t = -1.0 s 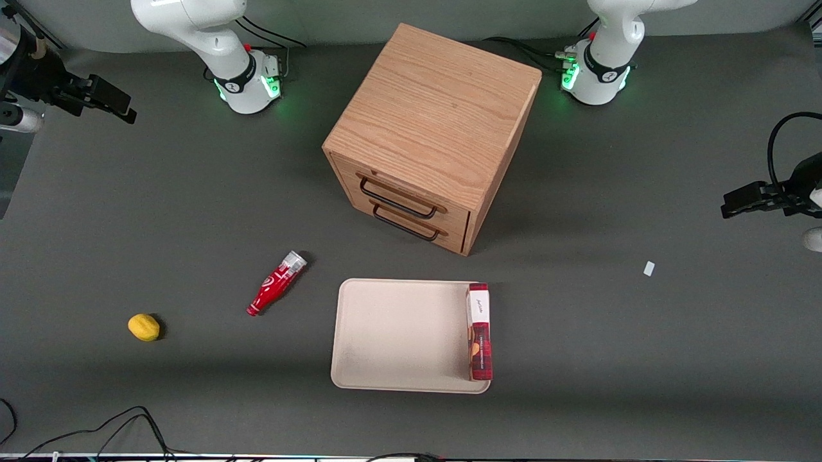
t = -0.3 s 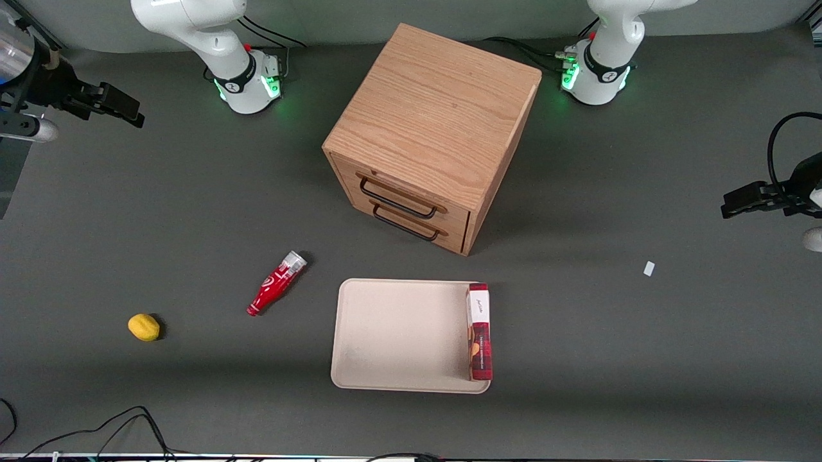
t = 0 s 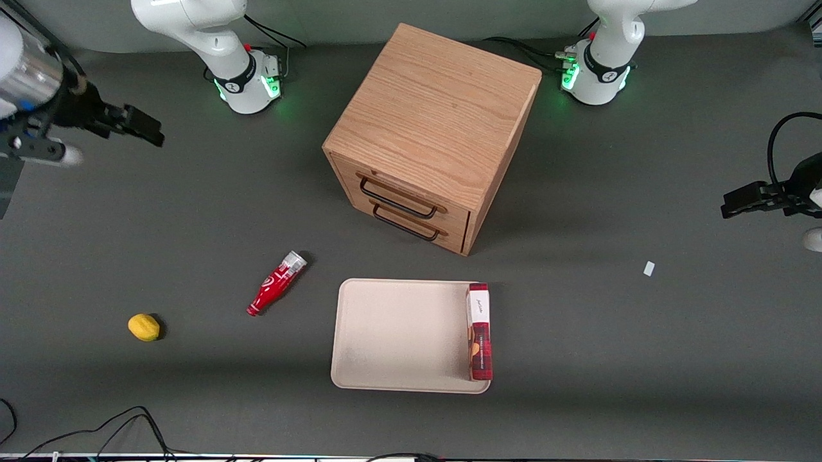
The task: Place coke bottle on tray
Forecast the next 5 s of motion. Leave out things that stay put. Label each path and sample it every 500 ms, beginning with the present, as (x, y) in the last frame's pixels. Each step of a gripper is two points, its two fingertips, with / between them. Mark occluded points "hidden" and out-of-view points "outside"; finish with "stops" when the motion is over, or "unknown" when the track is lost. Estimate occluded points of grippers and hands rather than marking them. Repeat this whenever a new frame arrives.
red coke bottle: (277, 282) (277, 282) (277, 282) (277, 282) (277, 282) (277, 283) (248, 279) (203, 253) (256, 266) (330, 289) (341, 314)
gripper: (113, 136)/(161, 143) (213, 223)/(246, 246) (262, 257)/(286, 282) (271, 261)/(294, 284) (274, 264)/(296, 286) (280, 271)/(293, 283) (255, 268)/(271, 279) (202, 238)/(226, 246) (250, 215)/(277, 215) (330, 273)/(351, 274) (332, 310)/(352, 312)

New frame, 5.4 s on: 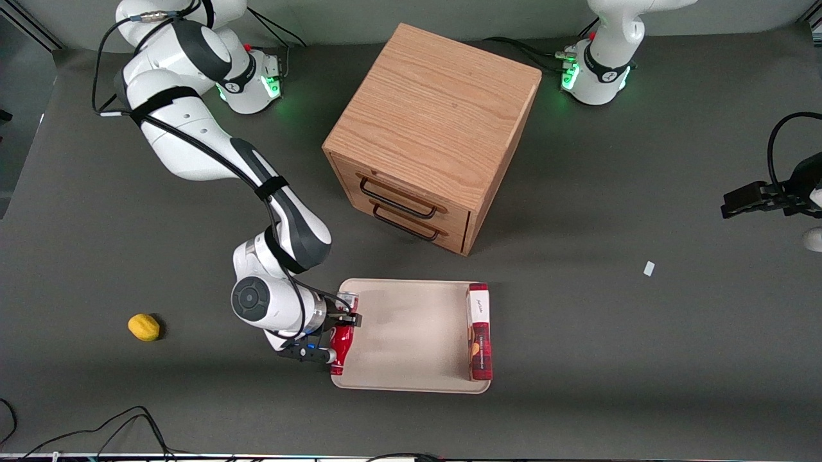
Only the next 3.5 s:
red coke bottle: (343, 332) (343, 334) (383, 330) (408, 326) (433, 322) (447, 320) (438, 320) (433, 320)
gripper: (341, 320)/(359, 322) (339, 322)/(358, 324) (331, 326)/(365, 329) (328, 328)/(362, 331) (325, 330)/(359, 332) (252, 300)/(293, 306) (106, 177)/(156, 188) (74, 96)/(122, 106)

